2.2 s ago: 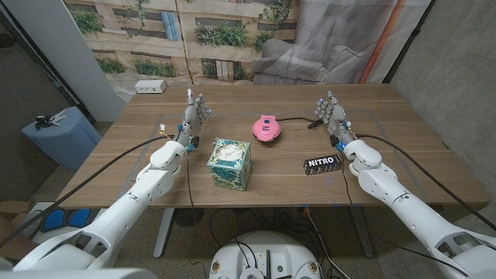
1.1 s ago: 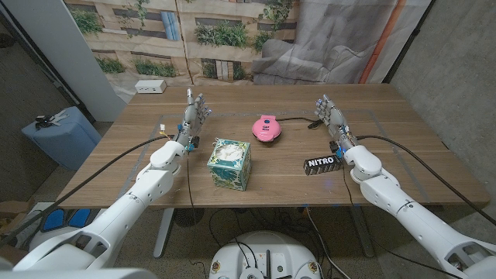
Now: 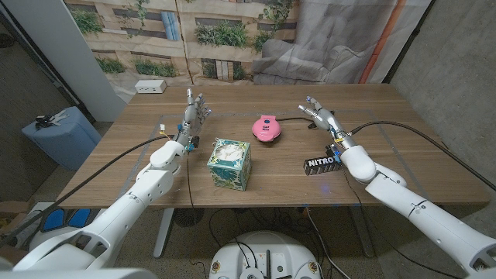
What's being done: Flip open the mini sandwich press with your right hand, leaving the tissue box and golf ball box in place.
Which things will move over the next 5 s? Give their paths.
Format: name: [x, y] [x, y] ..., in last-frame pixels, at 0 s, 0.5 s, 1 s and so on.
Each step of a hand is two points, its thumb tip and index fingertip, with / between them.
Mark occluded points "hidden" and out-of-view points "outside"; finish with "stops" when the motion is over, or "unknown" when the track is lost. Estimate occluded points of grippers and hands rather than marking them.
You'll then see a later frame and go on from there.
right robot hand: [300, 107]/[308, 98] [290, 115]/[300, 100] [281, 124]/[291, 101] [272, 131]/[282, 104] [268, 135]/[275, 107] [264, 139]/[270, 110] [262, 142]/[267, 112] [263, 144]/[267, 113] [264, 146]/[266, 115] stops

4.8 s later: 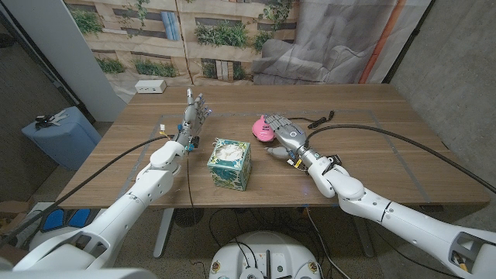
right robot hand: [266, 149]/[263, 117] [264, 147]/[263, 117] [265, 145]/[263, 116] [266, 143]/[264, 114] [266, 141]/[265, 111] [266, 138]/[266, 107] [266, 135]/[268, 103] [266, 131]/[269, 99] [266, 126]/[270, 94] [266, 122]/[271, 89] [266, 117]/[272, 85]

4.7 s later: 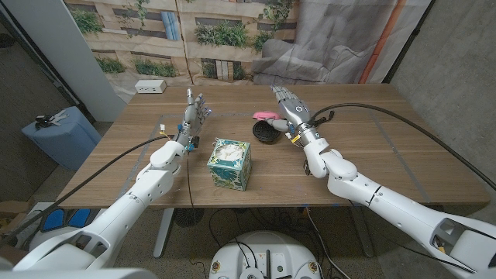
pink mini sandwich press: [267, 127] [267, 126] [267, 124] [267, 122] [267, 120] [267, 118] [267, 115] stops
right robot hand: [267, 120]/[271, 88] [266, 115]/[272, 83] [265, 110]/[273, 78] [265, 106]/[273, 75] [265, 101]/[273, 72] [265, 97]/[273, 69] [267, 95]/[273, 68] [268, 95]/[274, 68] [269, 96]/[276, 69] [272, 96]/[280, 72] [275, 97]/[285, 74]

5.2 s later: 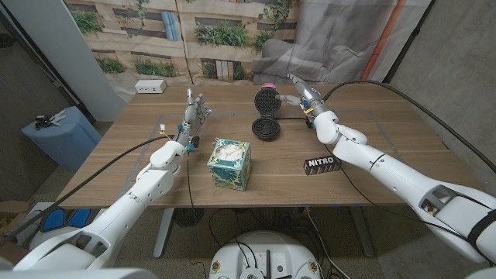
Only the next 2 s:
right robot hand: [276, 97]/[288, 75] [278, 95]/[291, 78] [282, 92]/[296, 80] [293, 87]/[304, 83] [301, 87]/[310, 87]

